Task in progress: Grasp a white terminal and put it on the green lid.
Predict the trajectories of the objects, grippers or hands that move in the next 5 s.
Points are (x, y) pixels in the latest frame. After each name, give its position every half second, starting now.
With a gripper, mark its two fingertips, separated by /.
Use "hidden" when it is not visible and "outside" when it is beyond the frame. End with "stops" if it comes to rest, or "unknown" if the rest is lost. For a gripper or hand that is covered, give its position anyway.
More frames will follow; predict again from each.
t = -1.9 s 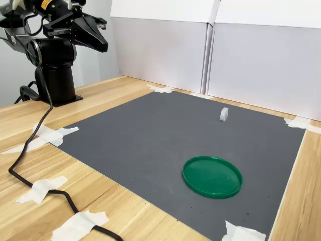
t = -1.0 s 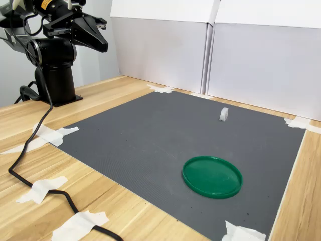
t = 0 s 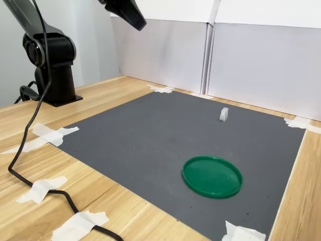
black robot gripper: (141, 28)/(144, 26) (161, 20)/(164, 18) (181, 28)/(184, 26) (201, 43)/(204, 38) (221, 58)/(224, 49) (229, 79)/(232, 69) (225, 99)/(229, 90) (223, 113)/(227, 104) (222, 121)/(226, 111) (222, 122)/(225, 115) (214, 120)/(216, 114)

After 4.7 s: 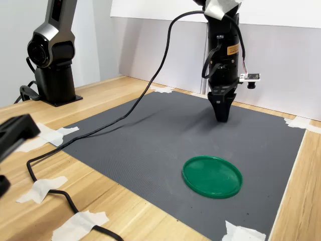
black robot gripper: (222, 121)/(224, 116) (208, 118)/(211, 113) (195, 116)/(198, 110) (203, 153)/(205, 145) (206, 169)/(208, 161) (210, 169)/(210, 161) (206, 176)/(207, 163) outside outside outside outside

